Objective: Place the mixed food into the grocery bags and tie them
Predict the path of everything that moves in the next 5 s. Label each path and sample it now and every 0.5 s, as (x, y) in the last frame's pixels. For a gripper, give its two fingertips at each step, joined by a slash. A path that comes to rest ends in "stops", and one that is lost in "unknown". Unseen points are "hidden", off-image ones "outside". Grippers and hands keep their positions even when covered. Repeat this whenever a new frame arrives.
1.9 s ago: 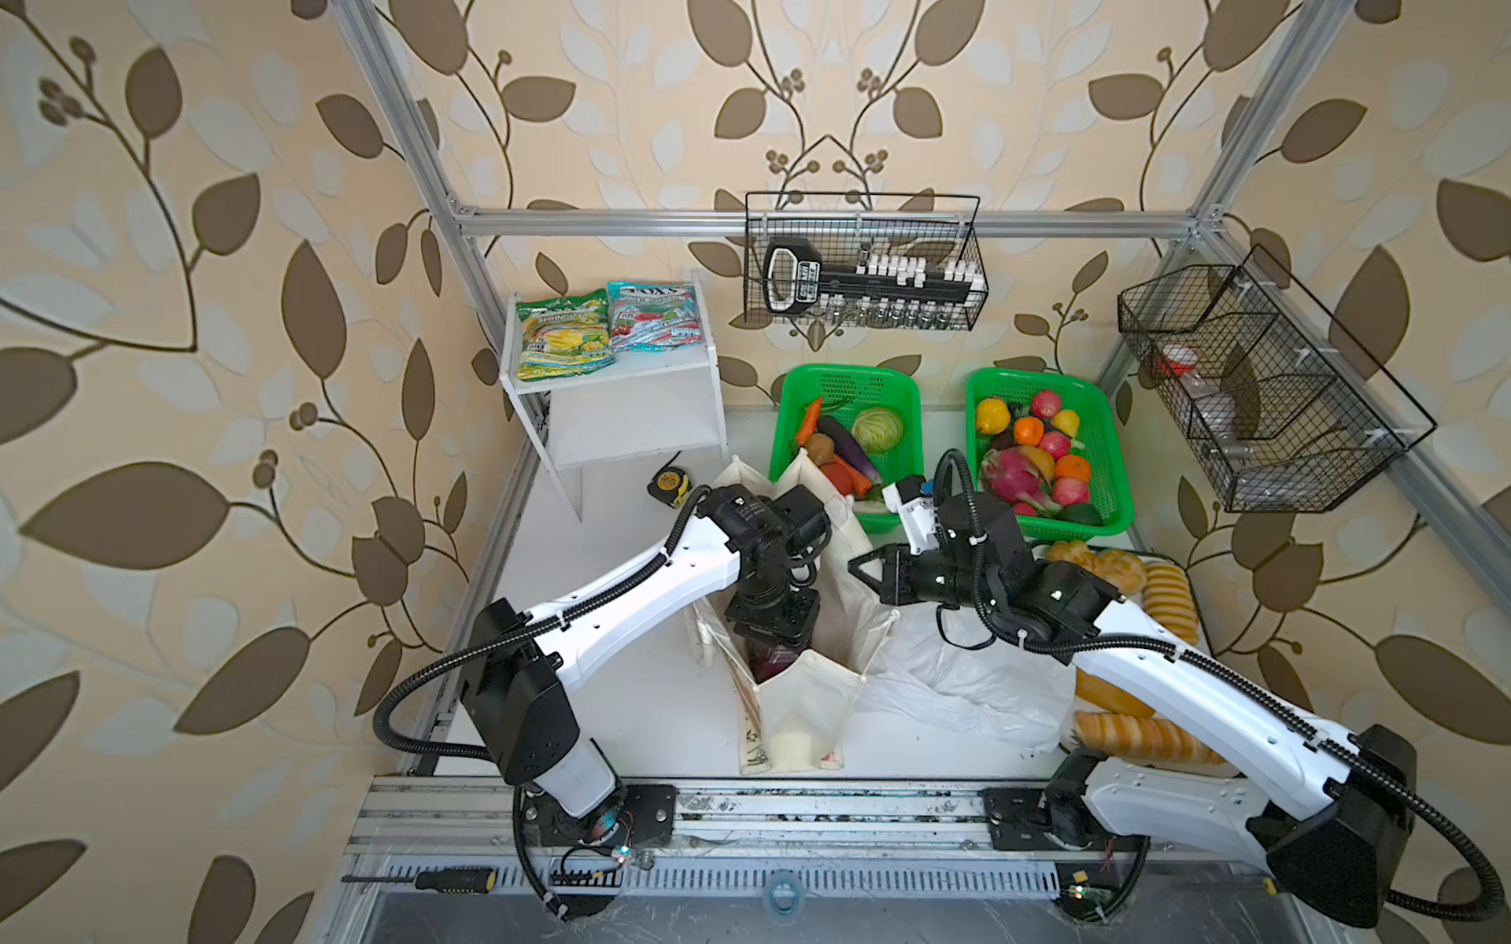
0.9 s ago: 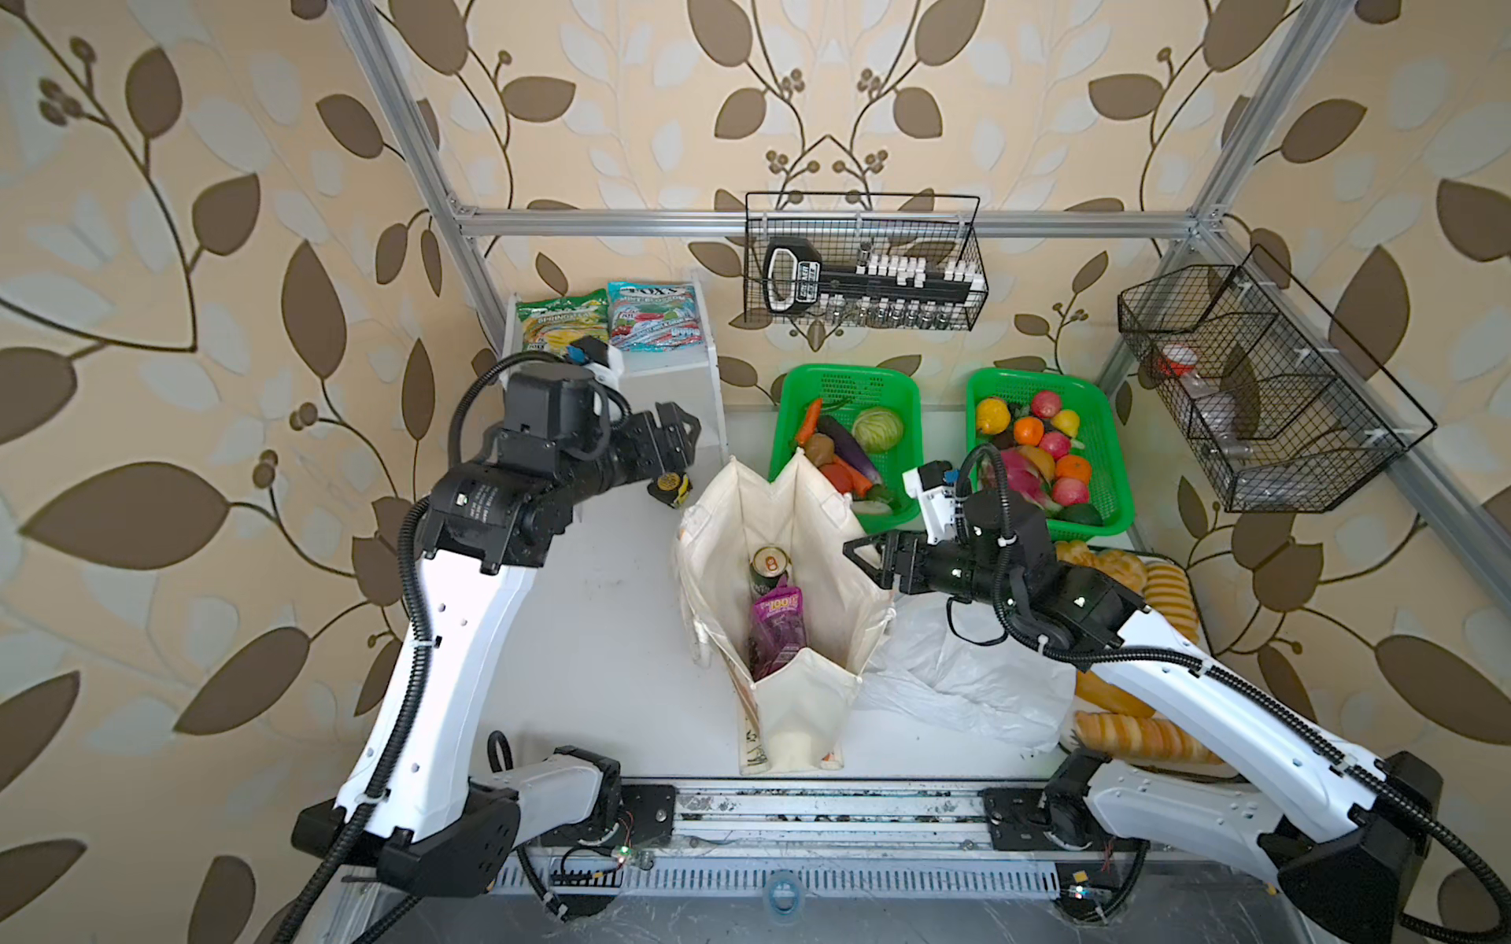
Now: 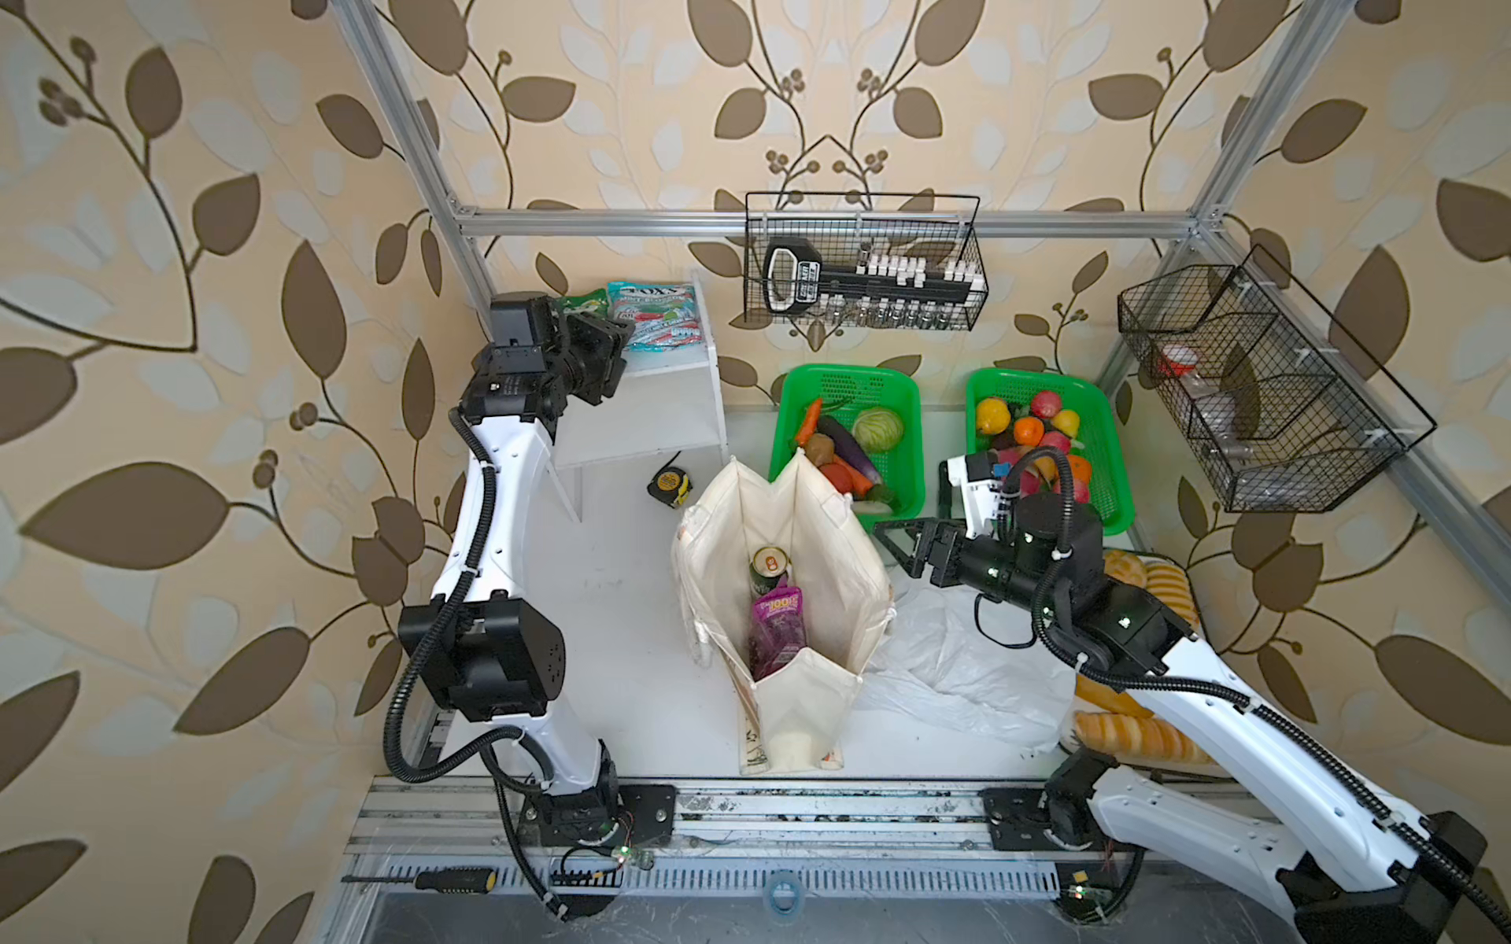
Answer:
teal candy packet: (654, 314) (654, 311) (655, 322) (654, 339) (652, 343) (662, 359) (682, 390) (738, 480) (765, 573) (783, 610) (805, 626)
robot's left gripper: (623, 358)/(631, 327) (638, 349)/(640, 329) (649, 352)/(649, 351) (638, 380)/(639, 363) (641, 391)/(643, 353) (645, 376)/(645, 368) (661, 408)/(663, 401) (710, 489)/(715, 487) (743, 585)/(750, 585) (764, 609)/(772, 609) (778, 616)/(798, 620)
robot's right gripper: (877, 527)/(907, 528) (880, 526)/(911, 527) (887, 530)/(917, 530) (888, 531)/(918, 532) (891, 535)/(922, 536) (891, 535)/(923, 536) (890, 534)/(921, 536) (878, 534)/(909, 536) (878, 534)/(909, 537) (857, 551)/(886, 553) (852, 559)/(881, 559)

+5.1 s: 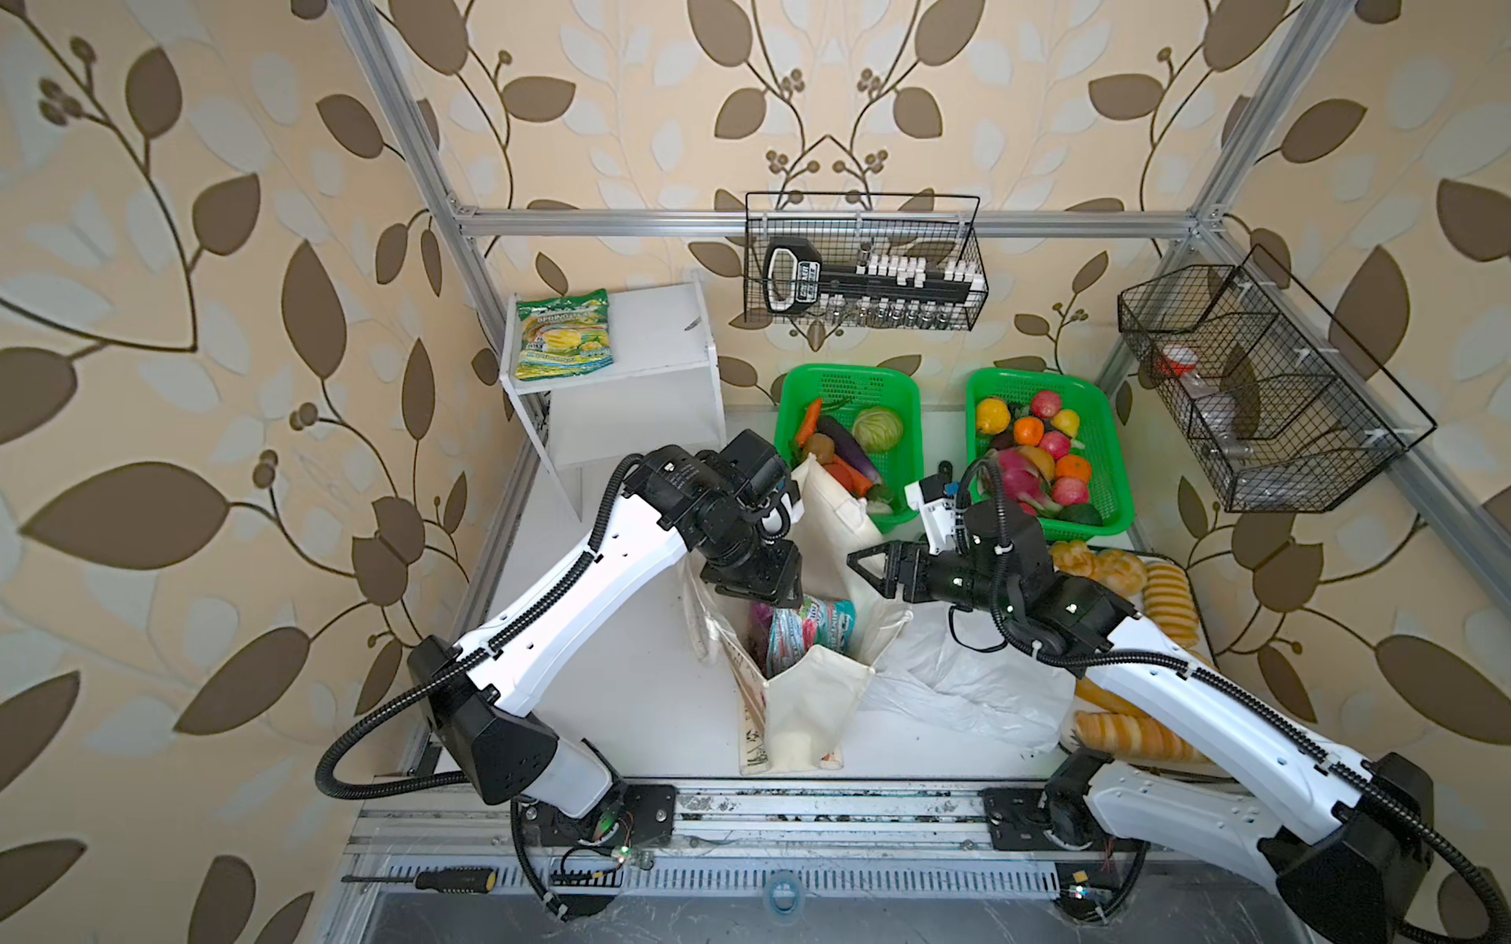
cream canvas tote bag: (796, 614) (796, 614) (794, 612) (782, 608) (738, 602) (670, 595) (612, 588) (560, 580) (519, 573) (503, 573) (493, 573)
purple snack packet: (777, 630) (777, 630) (777, 630) (773, 627) (739, 620) (687, 611) (638, 603) (593, 599) (555, 597) (545, 602) (536, 602)
gold-topped drink can: hidden (770, 569) (770, 569) (768, 567) (735, 564) (685, 559) (637, 553) (596, 550) (560, 548) (552, 552) (543, 552)
teal candy packet: (810, 630) (836, 632) (836, 632) (829, 634) (789, 635) (732, 632) hidden hidden hidden hidden hidden
robot's left gripper: (769, 598)/(799, 605) (623, 536)/(697, 531) (689, 571)/(725, 562) (676, 557)/(677, 557) (611, 547)/(611, 547) (539, 553)/(540, 552) (488, 536)/(489, 535) (448, 525)/(448, 525) (420, 507)/(421, 507) (404, 513)/(404, 512) (396, 512)/(398, 510)
robot's right gripper: (850, 559)/(880, 559) (851, 560)/(878, 559) (850, 558)/(865, 557) (844, 555)/(844, 554) (807, 551)/(808, 551) (748, 548)/(749, 547) (679, 536)/(680, 536) (617, 529)/(618, 529) (584, 530)/(585, 530) (562, 533)/(563, 533) (551, 536)/(554, 535)

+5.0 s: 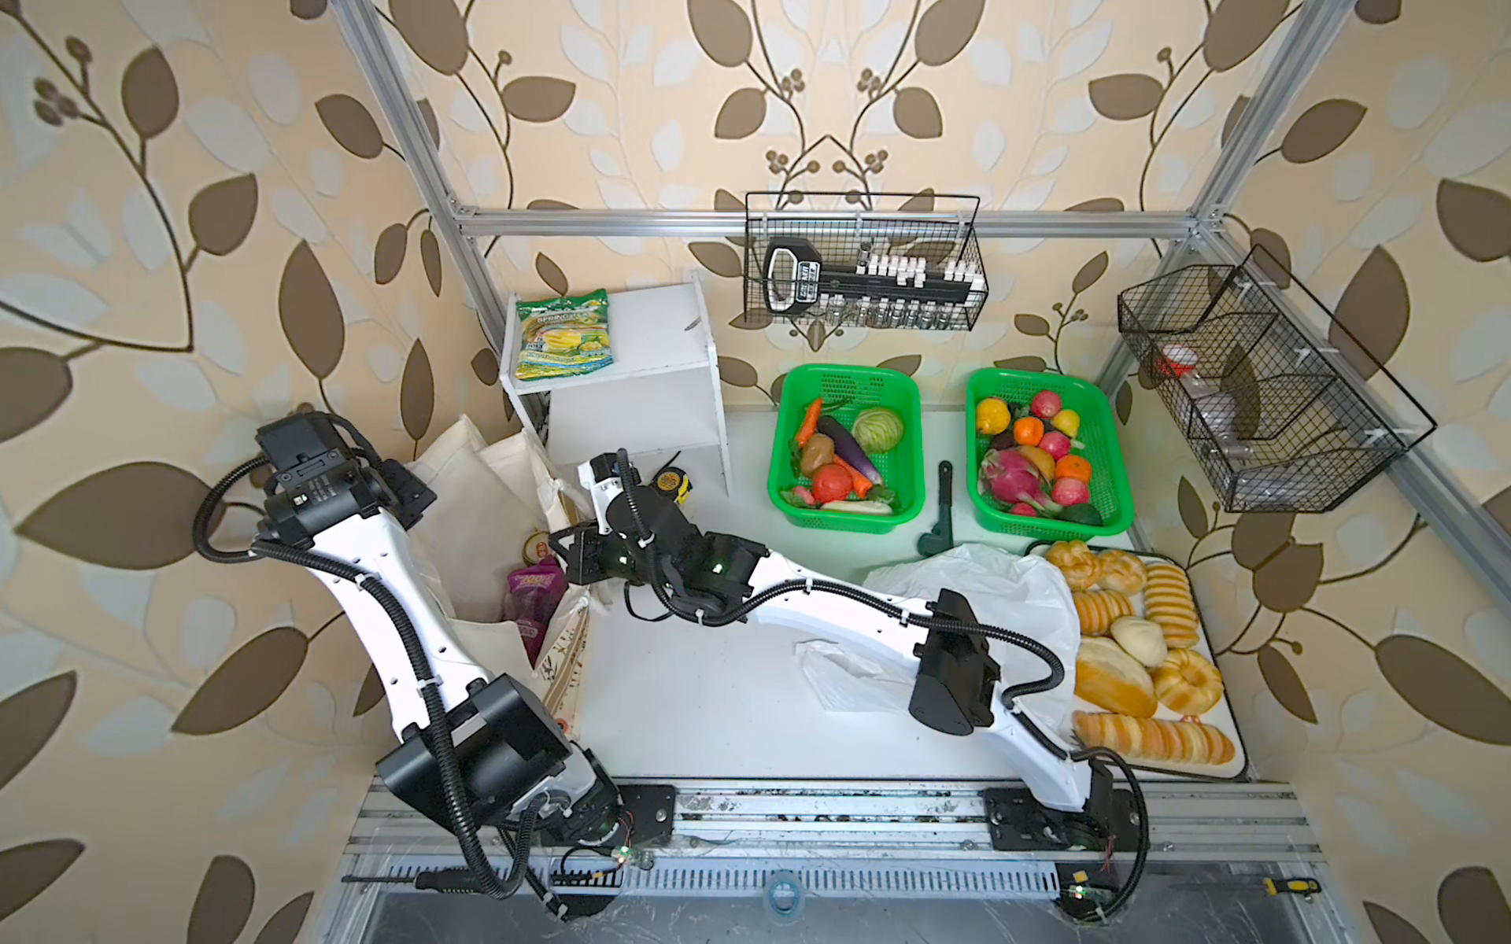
white plastic bag: (944, 647) (944, 647) (944, 647) (944, 647) (944, 647) (930, 645) (901, 638) (899, 640) (905, 644) stops
robot's left gripper: (396, 512)/(398, 510) (375, 497)/(421, 455) (544, 398)/(577, 370) (808, 528)/(846, 525) (812, 564)/(857, 561) (779, 564)/(833, 561) (745, 553)/(802, 546) (749, 572)/(804, 588) (751, 547)/(783, 559) (783, 489)/(837, 502) (808, 499)/(848, 505)
robot's right gripper: (551, 536)/(554, 535) (562, 517)/(595, 509) (722, 499)/(756, 493) (922, 573)/(952, 580) (937, 622)/(965, 627) (934, 621)/(935, 621) (908, 603)/(909, 603) (901, 598)/(902, 598) (920, 606)/(921, 606) (932, 597)/(933, 597) (934, 589)/(935, 590)

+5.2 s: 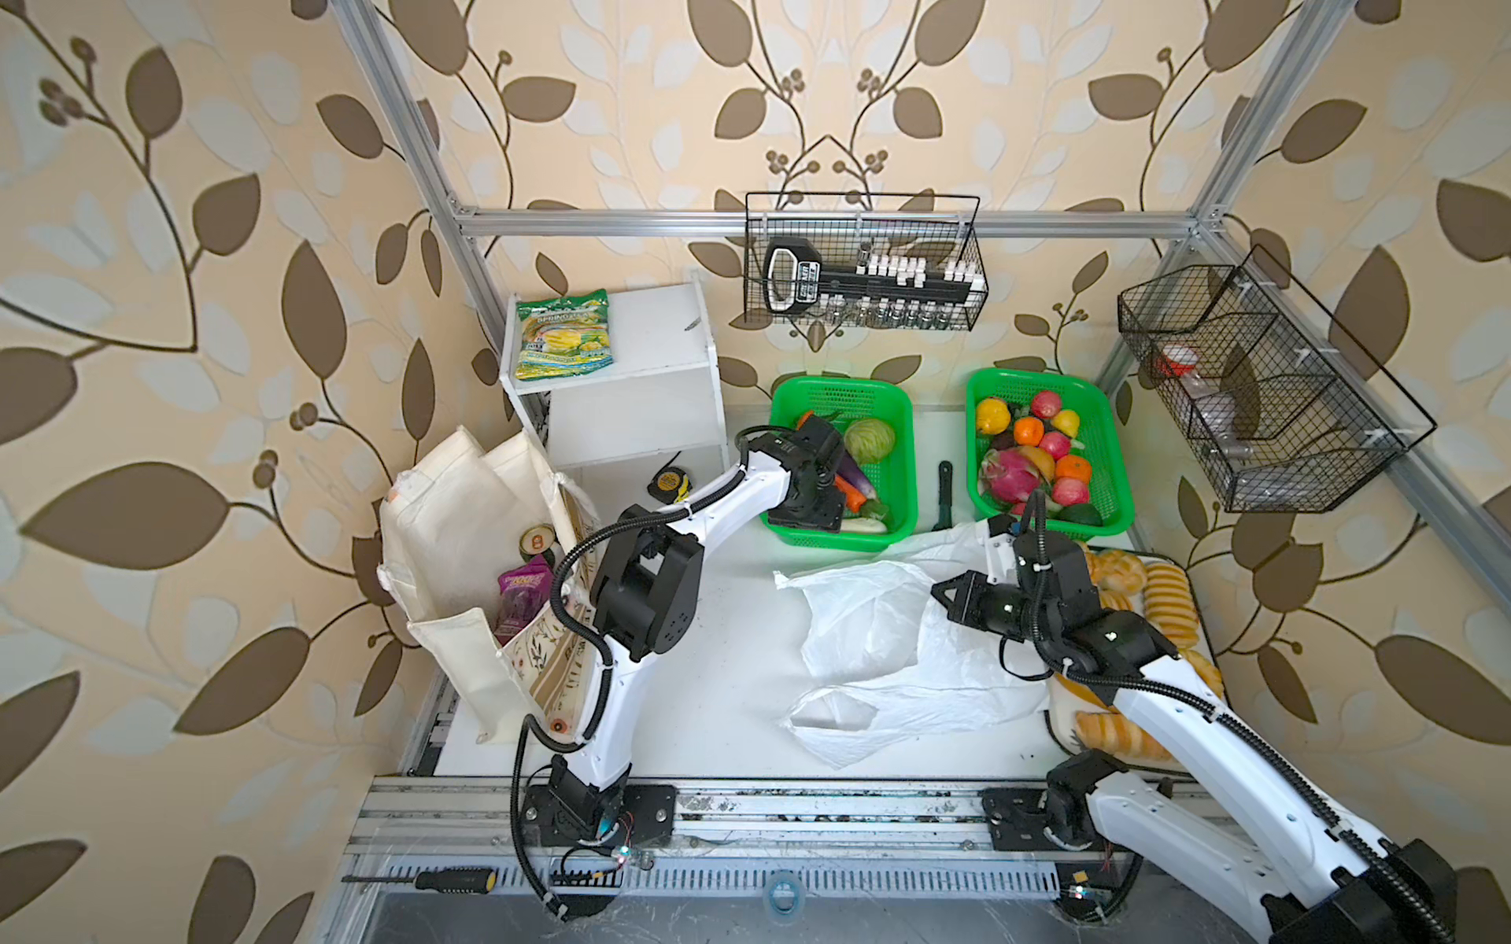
red tomato: hidden hidden hidden (797, 502) (832, 558) hidden (878, 640) stops
robot's left gripper: (798, 521)/(837, 527) (780, 510)/(829, 516) (788, 518)/(833, 523) (789, 504)/(825, 510) (820, 539)/(857, 552) (836, 608)/(872, 628) (864, 603)/(906, 627) (880, 601)/(922, 625) (803, 496)/(857, 511) (824, 465)/(876, 475) (816, 461)/(866, 468)

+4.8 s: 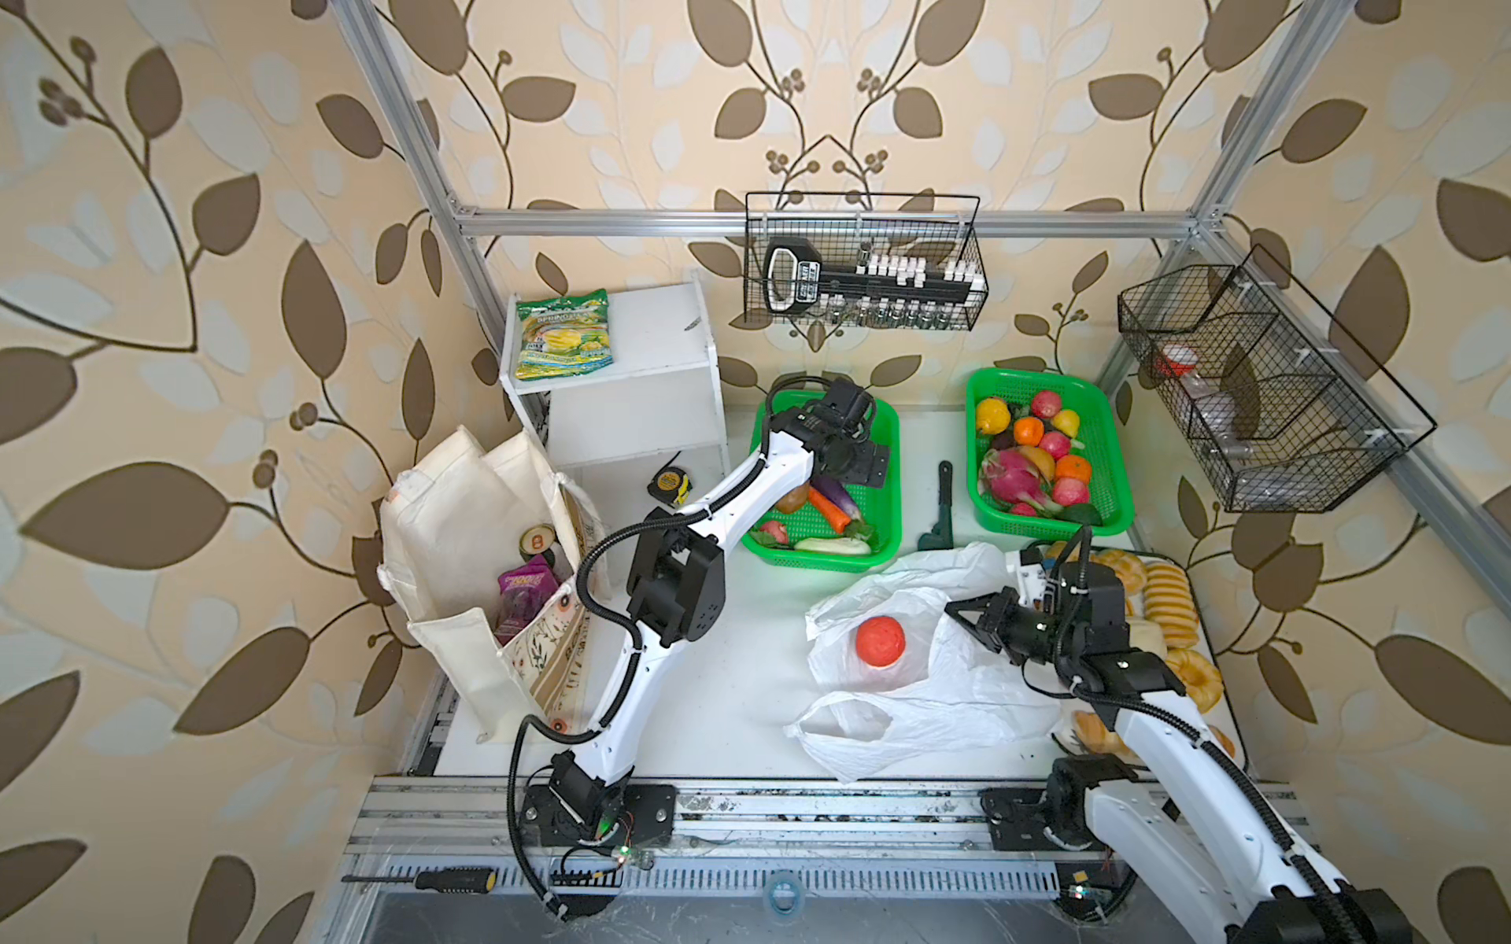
green cabbage: hidden (857, 460) (860, 458) (865, 456) (882, 590) (895, 631) (907, 643) (908, 662) (905, 679) stops
robot's left gripper: (827, 462)/(879, 471) (827, 457)/(874, 465) (845, 456)/(875, 461) (841, 431)/(876, 442) (860, 605)/(888, 627) (871, 620)/(903, 645) (911, 618)/(949, 639) (910, 623)/(958, 649) (915, 590)/(964, 624) (811, 502)/(869, 520) (787, 494)/(831, 502)

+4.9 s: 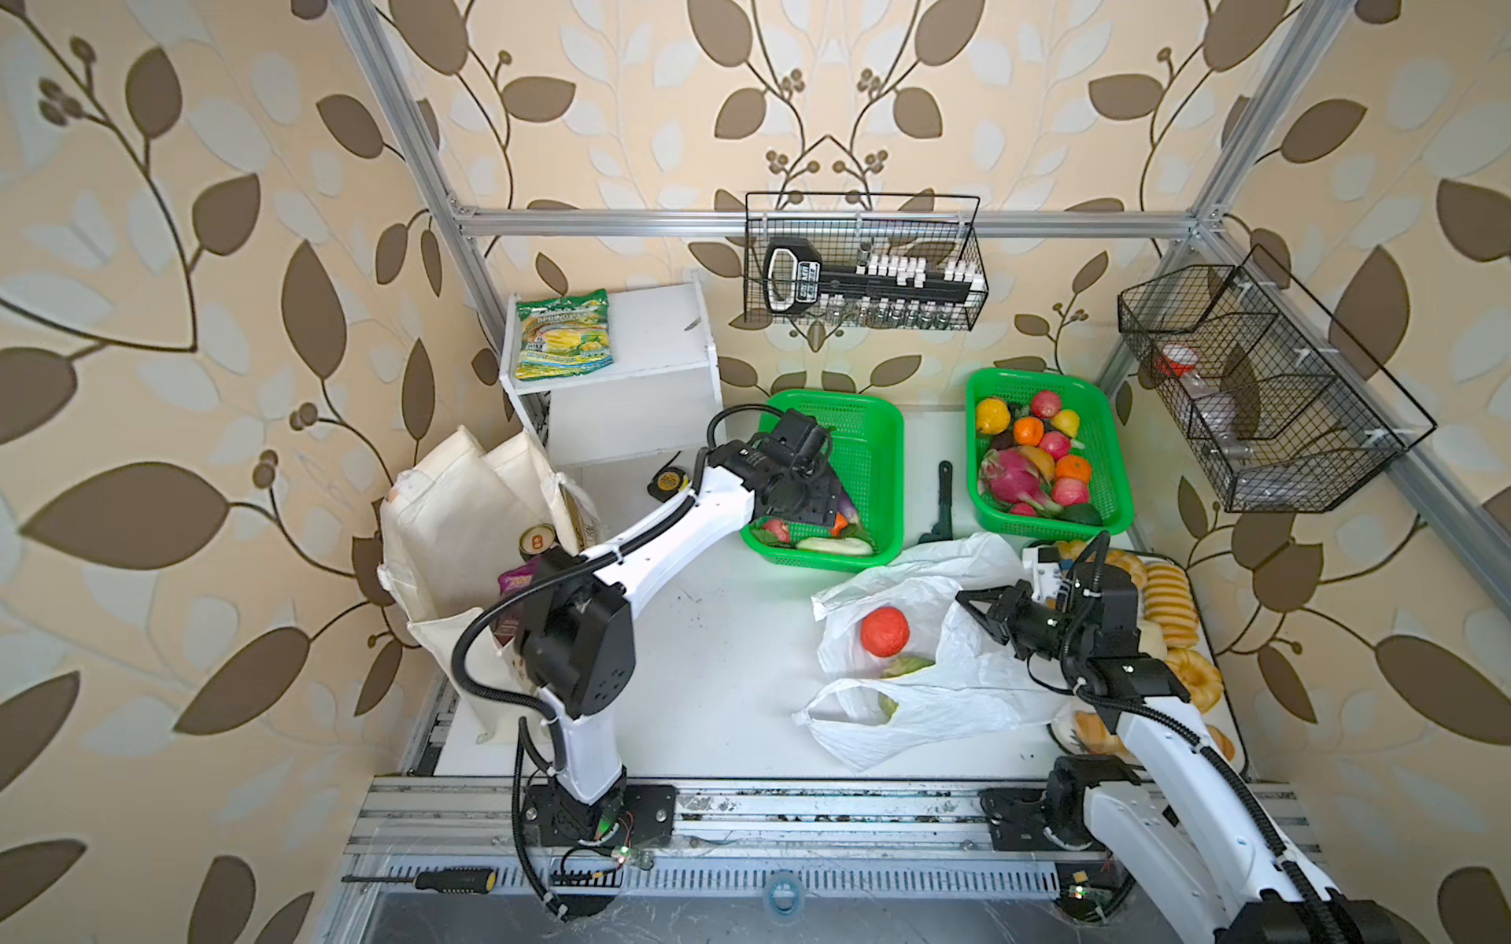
brown potato: hidden hidden (793, 494) (794, 491) (806, 468) (861, 533) (896, 603) (921, 628) hidden hidden hidden
robot's left gripper: (784, 500)/(831, 508) (780, 486)/(817, 493) (782, 494)/(817, 501) (783, 501)/(813, 509) (792, 469)/(823, 474) (840, 561)/(870, 577) (878, 633)/(905, 659) (891, 630)/(918, 658) (920, 620)/(959, 647) (920, 612)/(963, 638) (859, 553)/(914, 588)

